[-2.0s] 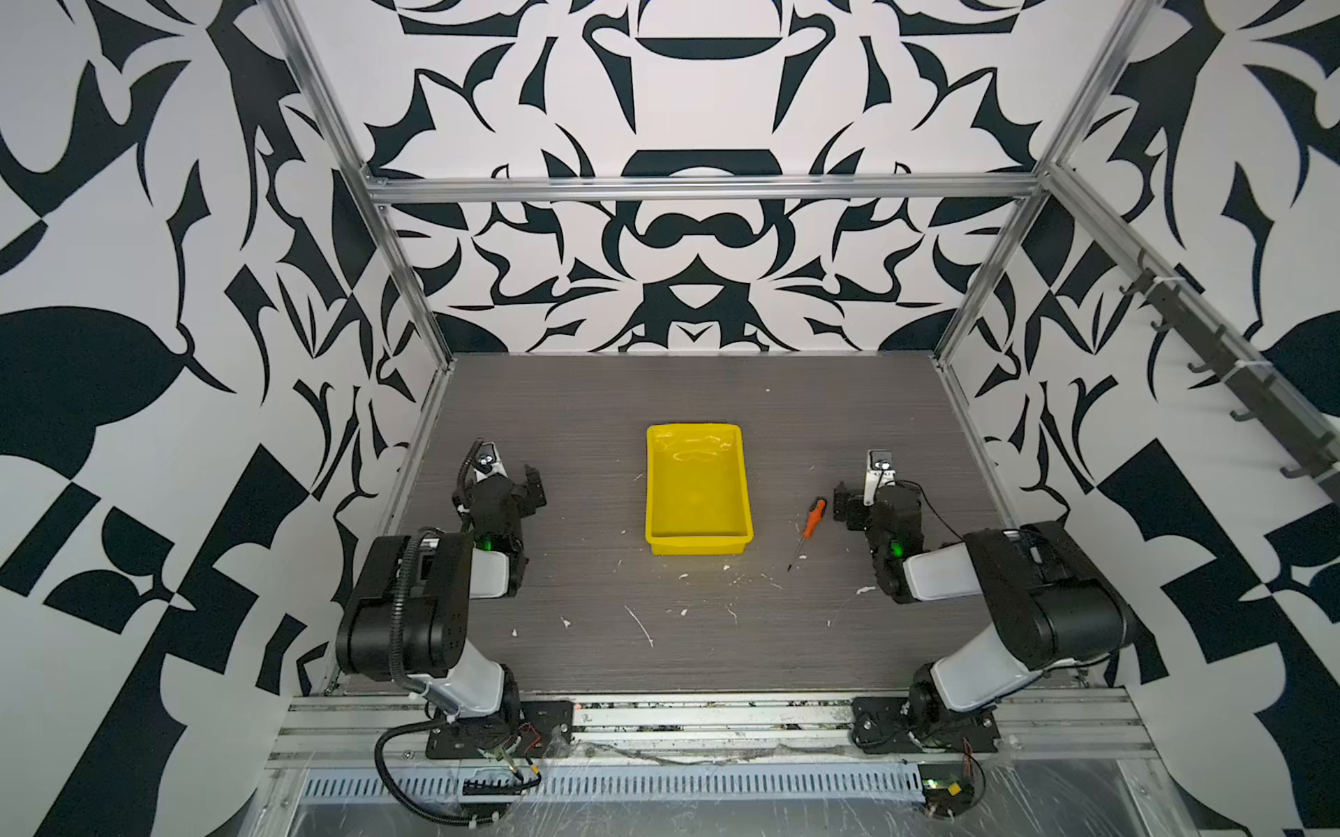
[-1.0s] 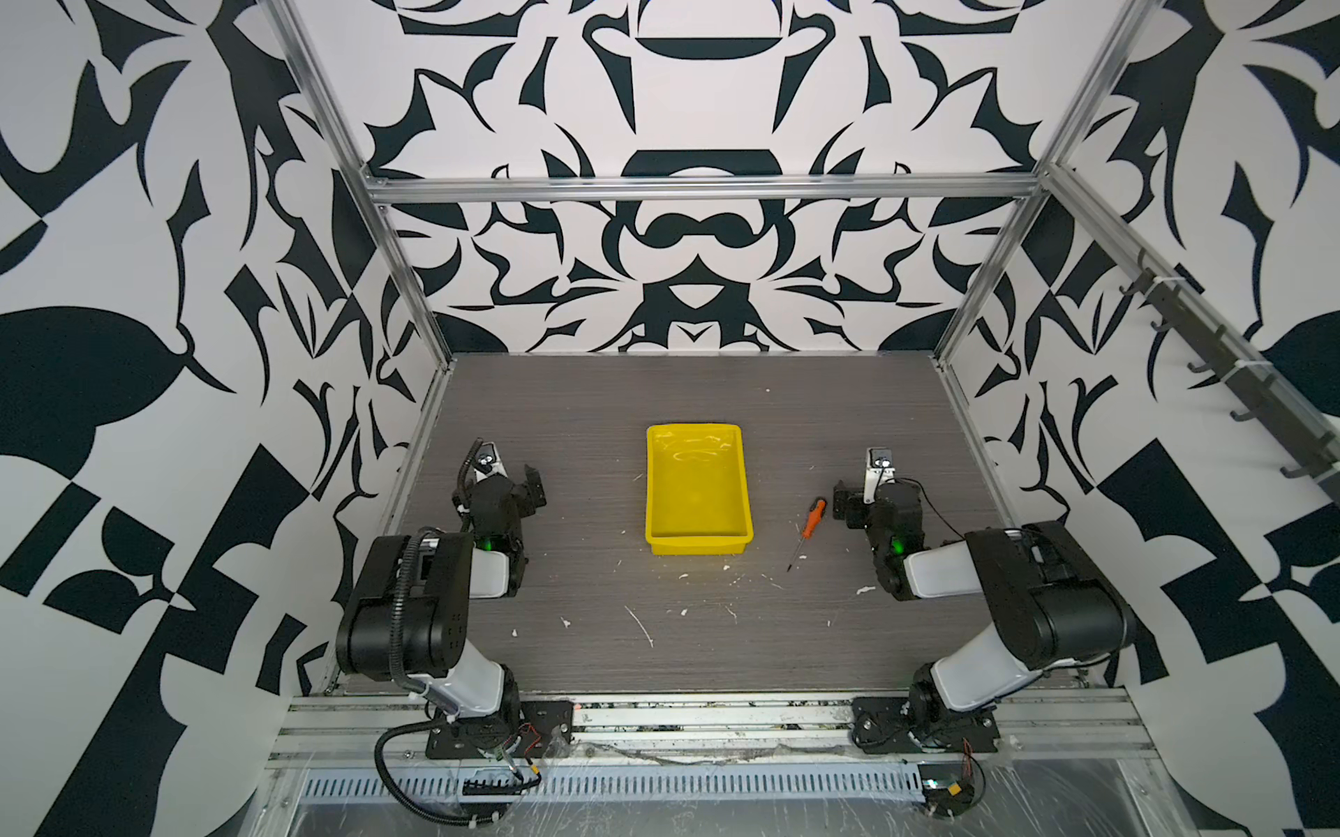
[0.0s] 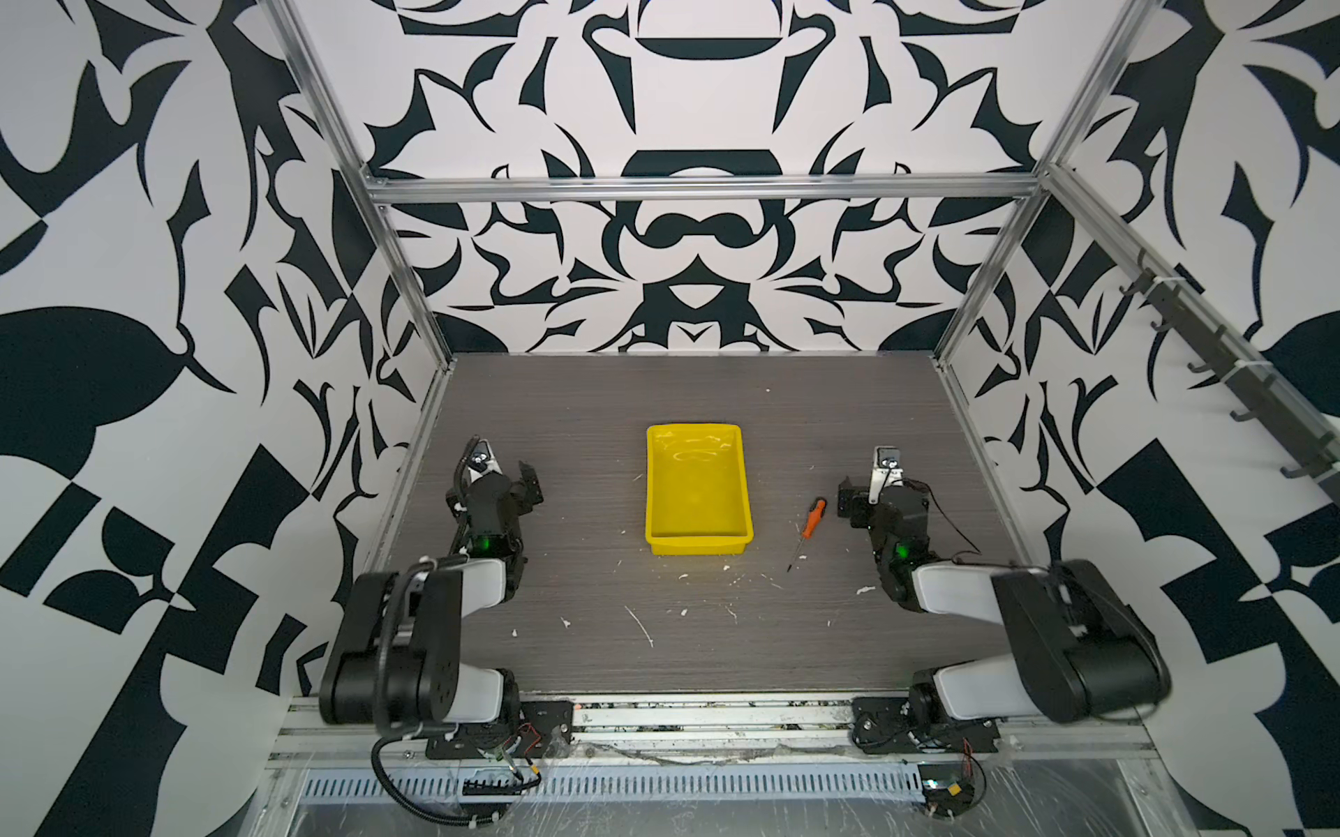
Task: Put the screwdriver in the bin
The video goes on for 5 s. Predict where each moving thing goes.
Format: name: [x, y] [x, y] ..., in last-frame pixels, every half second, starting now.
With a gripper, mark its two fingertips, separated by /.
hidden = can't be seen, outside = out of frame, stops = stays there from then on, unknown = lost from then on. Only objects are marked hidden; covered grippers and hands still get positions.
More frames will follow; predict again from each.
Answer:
left gripper: [473, 444]/[490, 442] [454, 431]/[471, 427] [429, 488]/[444, 484] [427, 491]/[442, 487] [427, 509]/[440, 505] [424, 525]/[437, 521] stops
right gripper: [877, 448]/[900, 448] [904, 442]/[925, 446] [919, 435]/[941, 439] [890, 451]/[912, 453] [868, 454]/[892, 455] [850, 454]/[875, 453] [806, 458]/[831, 456] [804, 488]/[828, 486] [804, 511]/[827, 508] [800, 517]/[821, 515] [808, 527]/[823, 527]

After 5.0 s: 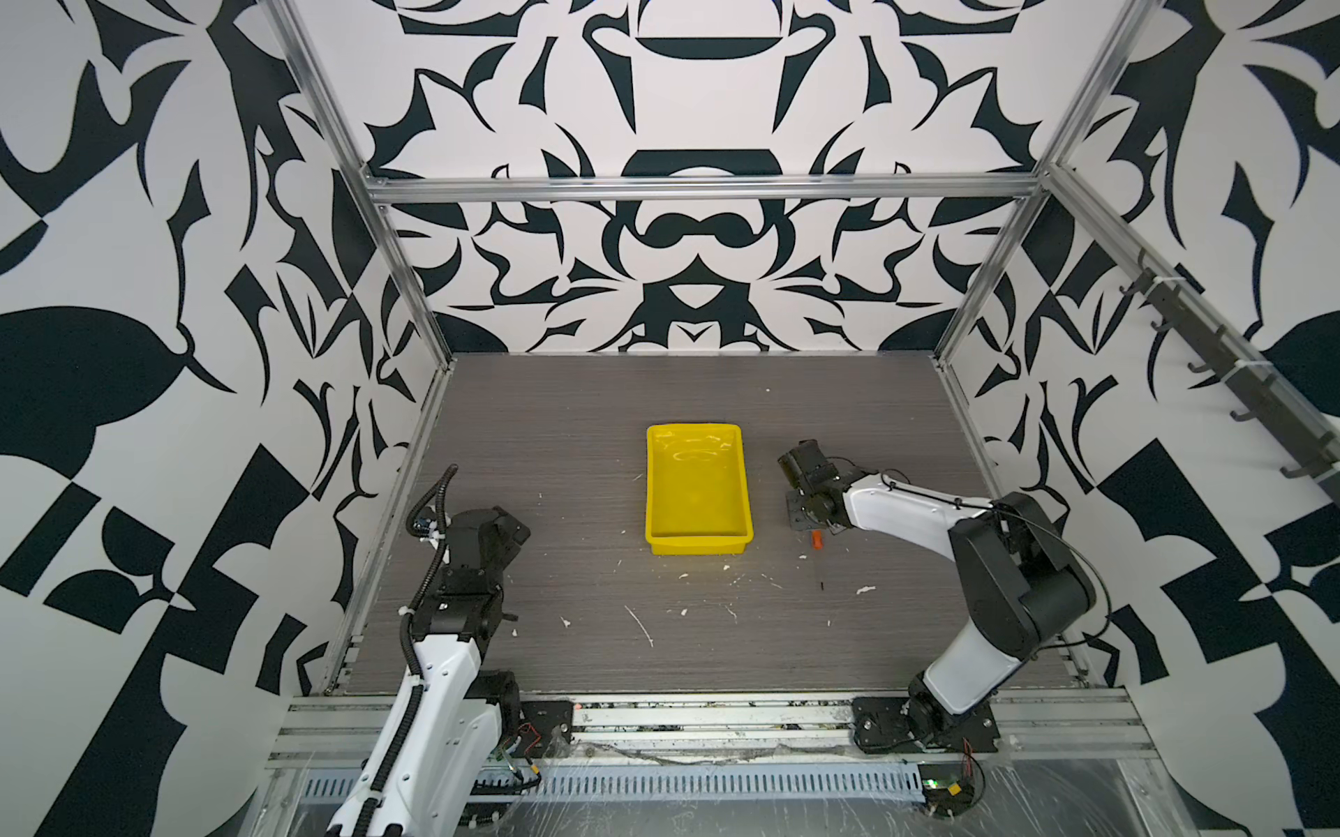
orange-handled screwdriver: [817, 542] [781, 481] [721, 470] [688, 485] stops
left gripper: [429, 525]/[442, 521] [429, 525]/[442, 521] [429, 525]/[442, 521] [431, 524]/[443, 520] [431, 523]/[444, 519] [433, 520]/[445, 516] [434, 517]/[447, 513] [435, 515]/[447, 510] [435, 513]/[448, 508] [437, 500]/[450, 496] [448, 465]/[463, 461]
right gripper: [808, 527]/[823, 527] [772, 466]/[787, 466] [714, 455]/[729, 455] [682, 470]/[697, 470] [679, 462]/[699, 462] [761, 392]/[786, 391] [828, 383]/[855, 381] [852, 414]/[876, 414] [869, 439]/[892, 439] [869, 450]/[890, 450] [869, 452]/[890, 452]

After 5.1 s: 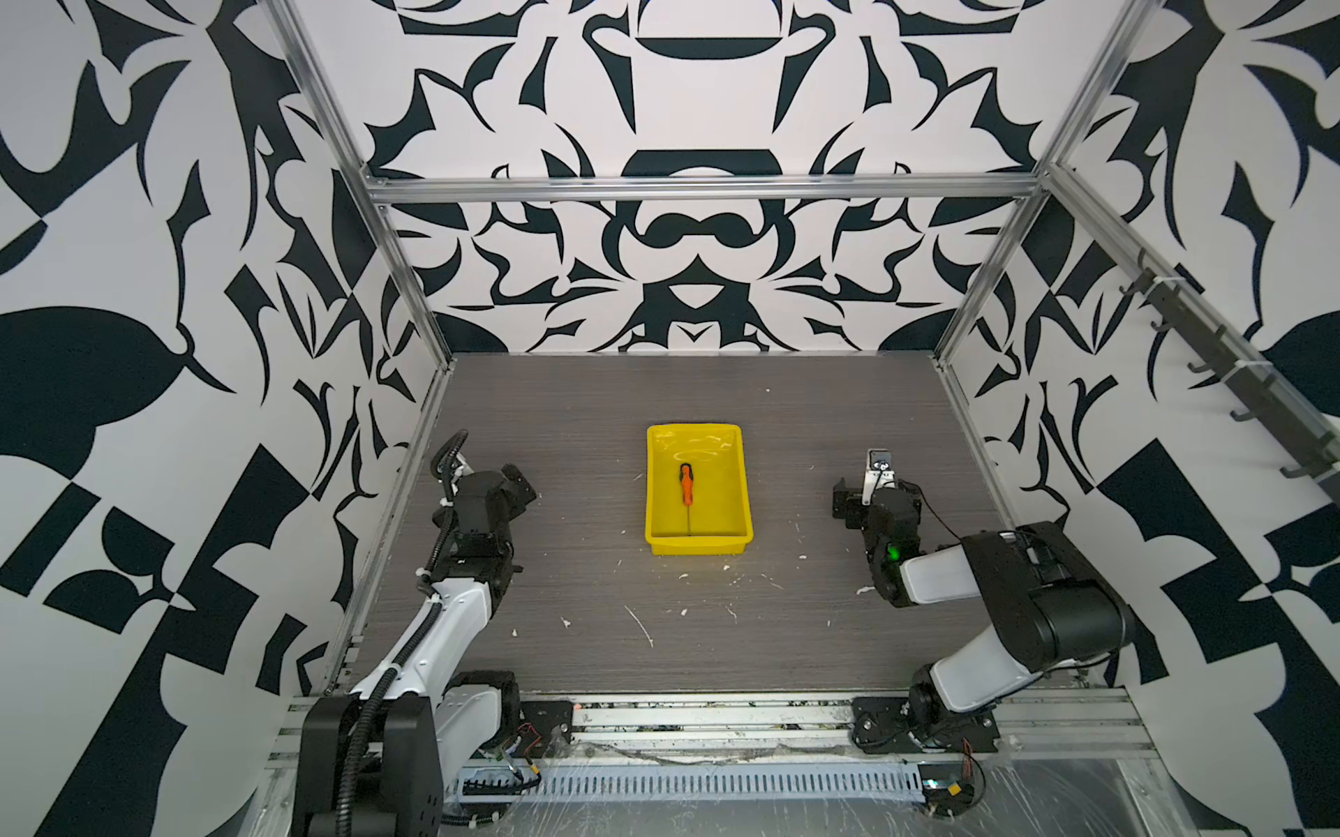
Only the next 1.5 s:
left gripper: [450, 460]/[465, 456] [462, 452]/[477, 448] [473, 452]/[489, 449] [484, 454]/[501, 452]

